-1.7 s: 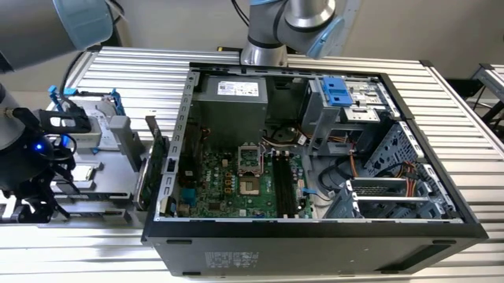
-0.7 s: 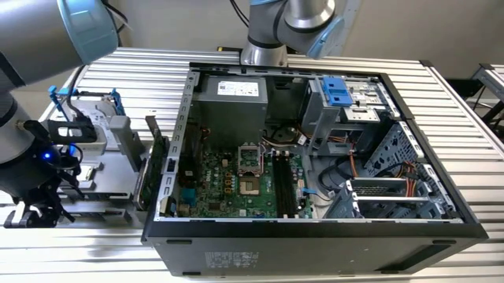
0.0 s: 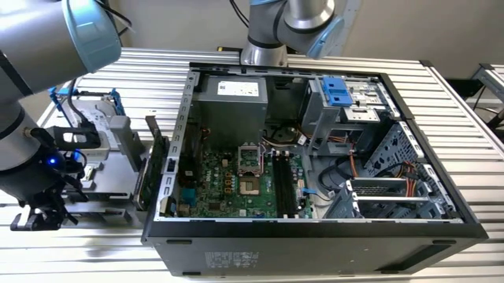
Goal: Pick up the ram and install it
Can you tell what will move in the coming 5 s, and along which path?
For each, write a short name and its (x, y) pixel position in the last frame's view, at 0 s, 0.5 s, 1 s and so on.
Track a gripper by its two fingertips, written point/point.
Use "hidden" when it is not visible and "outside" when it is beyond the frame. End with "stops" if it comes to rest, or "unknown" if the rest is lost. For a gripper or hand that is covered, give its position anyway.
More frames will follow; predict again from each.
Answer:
gripper: (84, 188)/(62, 235) (86, 189)/(65, 236) (87, 190)/(66, 237) (87, 190)/(67, 237) (87, 190)/(67, 237) (87, 189)/(68, 235) (81, 213)/(81, 213) stops

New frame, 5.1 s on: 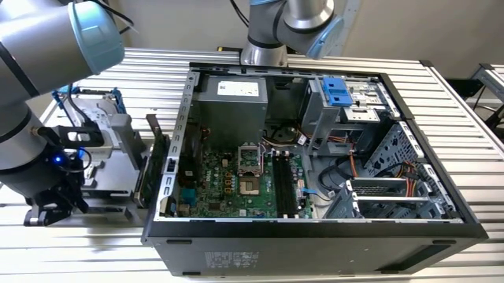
RAM stick: (84, 211) (83, 209) (81, 207) (78, 205) (76, 203) (73, 200) (70, 197) (67, 194) (65, 191) (62, 188) (59, 184)
gripper: (81, 211)/(81, 211) (79, 210)/(79, 210) (78, 208)/(78, 208) (76, 206)/(76, 206) (73, 204)/(73, 204) (71, 201)/(71, 201) (68, 198)/(68, 198) (64, 194)/(64, 194) (61, 191)/(61, 191) (58, 188)/(58, 188) (54, 184)/(54, 184)

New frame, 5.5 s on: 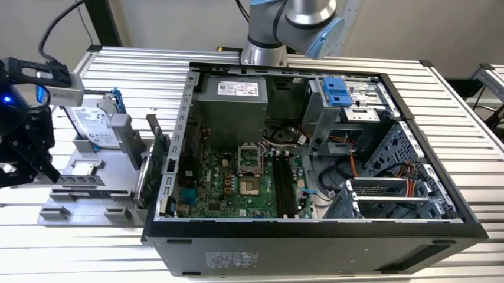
RAM stick: (56, 180) (52, 174) (47, 168) (44, 164) (40, 160) (37, 157) (33, 153) (31, 151) (28, 148) (24, 143) (18, 138)
gripper: (50, 180)/(50, 180) (44, 173)/(44, 173) (39, 168)/(39, 168) (35, 164)/(35, 164) (31, 160)/(31, 160) (28, 157)/(28, 157) (25, 154)/(25, 154) (23, 151)/(23, 151) (19, 148)/(19, 148) (14, 143)/(14, 143) (9, 137)/(9, 137)

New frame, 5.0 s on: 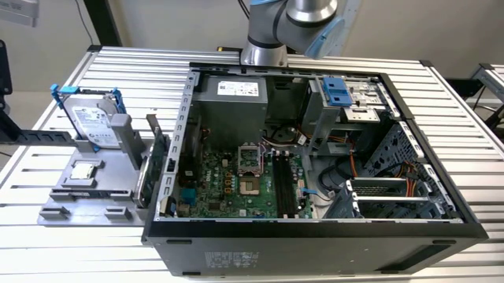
RAM stick: (18, 138) (16, 135) (16, 135) (16, 135) (18, 135) (24, 135) (30, 135) (36, 135) (43, 135) (51, 135) (59, 135)
gripper: (9, 137)/(9, 137) (7, 136)/(7, 136) (7, 135)/(7, 135) (7, 135)/(7, 135) (8, 135)/(8, 135) (14, 135)/(14, 135) (20, 135)/(20, 135) (27, 135)/(27, 135) (35, 135)/(35, 135) (43, 135)/(43, 135) (52, 135)/(52, 135)

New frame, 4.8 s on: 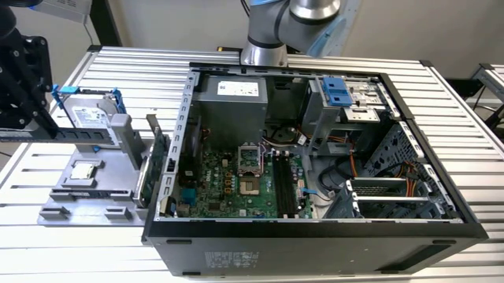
RAM stick: (56, 135) (65, 135) (73, 135) (83, 135) (92, 136) (102, 136) (112, 136) (121, 136) (131, 136) (140, 136) (149, 136)
gripper: (48, 135)/(48, 135) (60, 135)/(60, 135) (70, 135)/(70, 135) (79, 135)/(79, 135) (89, 135)/(89, 135) (99, 136)/(99, 136) (109, 136)/(109, 136) (119, 136)/(119, 136) (129, 136)/(129, 136) (139, 136)/(139, 136) (149, 136)/(149, 136)

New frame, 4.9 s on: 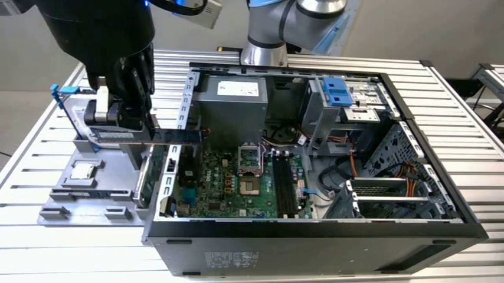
RAM stick: (146, 136) (157, 136) (166, 136) (176, 136) (187, 136) (199, 136) (211, 136) (222, 136) (234, 136) (244, 137) (254, 137)
gripper: (147, 136)/(147, 136) (156, 136)/(156, 136) (165, 136)/(165, 136) (175, 136)/(175, 136) (186, 136)/(186, 136) (199, 136)/(199, 136) (210, 136)/(210, 136) (221, 136)/(221, 136) (232, 136)/(232, 136) (242, 136)/(242, 136) (252, 137)/(252, 137)

